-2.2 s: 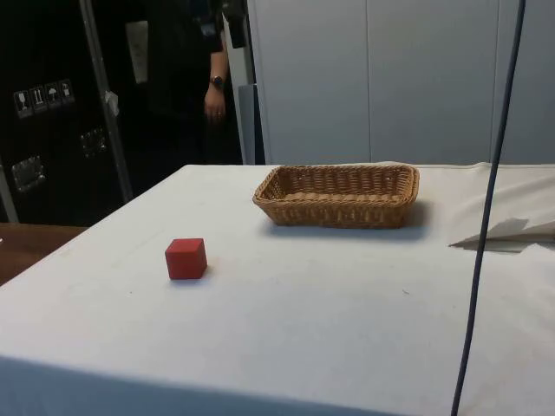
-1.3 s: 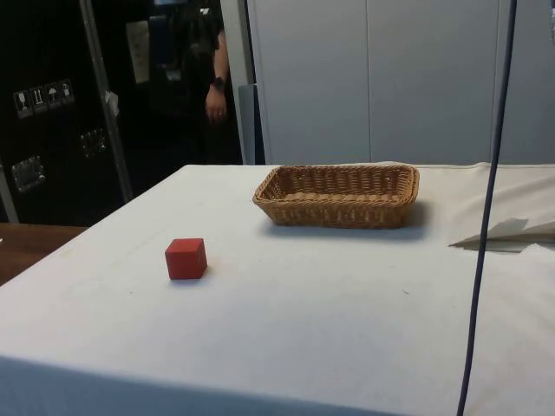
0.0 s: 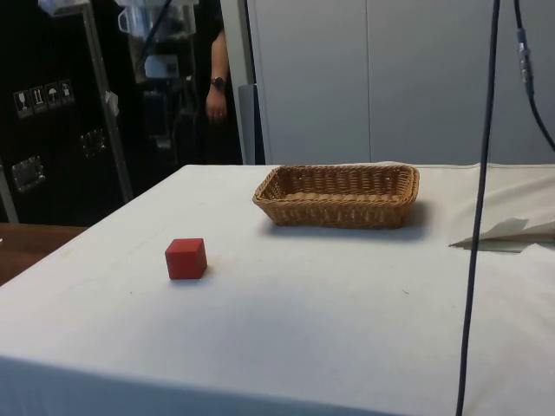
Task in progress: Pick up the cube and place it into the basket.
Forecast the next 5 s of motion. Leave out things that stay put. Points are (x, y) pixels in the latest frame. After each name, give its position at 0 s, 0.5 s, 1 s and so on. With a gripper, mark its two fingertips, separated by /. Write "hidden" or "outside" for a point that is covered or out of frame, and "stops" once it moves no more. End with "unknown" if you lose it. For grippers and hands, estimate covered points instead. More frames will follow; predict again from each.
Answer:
red cube: (186, 258) (186, 258) (186, 258) (186, 258) (186, 258) (186, 258) (186, 258) (186, 255) (189, 240) (204, 213) (229, 194)
black robot gripper: (167, 163)/(187, 142) (169, 190)/(187, 169) (170, 218)/(187, 195) (172, 245)/(187, 222) (176, 257)/(192, 232) (177, 267)/(193, 242) (180, 267)/(191, 247) (181, 265)/(190, 248) (183, 249)/(193, 233) (199, 222)/(208, 208) (225, 203)/(233, 189)

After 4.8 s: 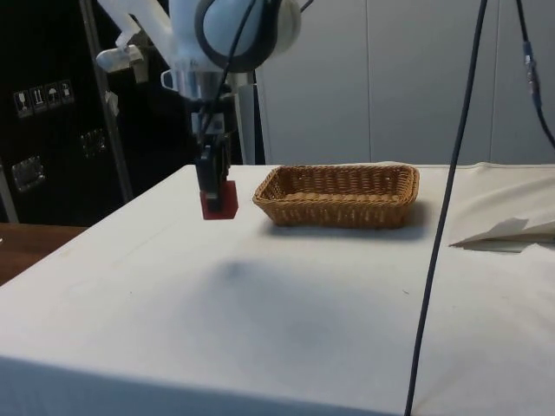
red cube: (219, 200) (245, 185) (270, 171) (290, 166) (309, 165) (328, 159) (334, 157) (336, 170) (334, 179) (335, 185) (336, 186)
black robot gripper: (214, 209)/(223, 195) (240, 194)/(248, 181) (266, 179)/(272, 166) (287, 174)/(291, 163) (307, 172)/(310, 161) (327, 166)/(328, 156) (334, 166)/(334, 155) (335, 179)/(336, 167) (333, 188)/(334, 177) (331, 193)/(333, 179) (330, 192)/(332, 175)

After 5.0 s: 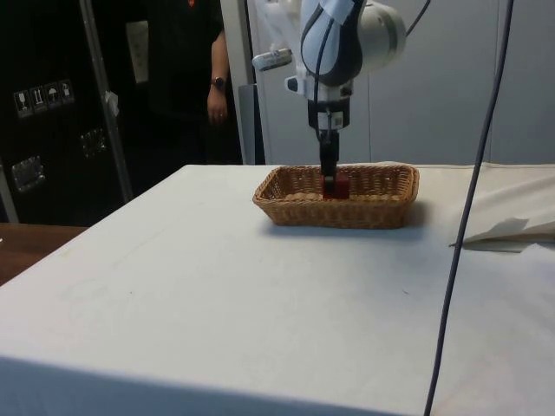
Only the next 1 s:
black robot gripper: (330, 192)/(332, 175) (314, 164)/(318, 150) (294, 147)/(301, 134)

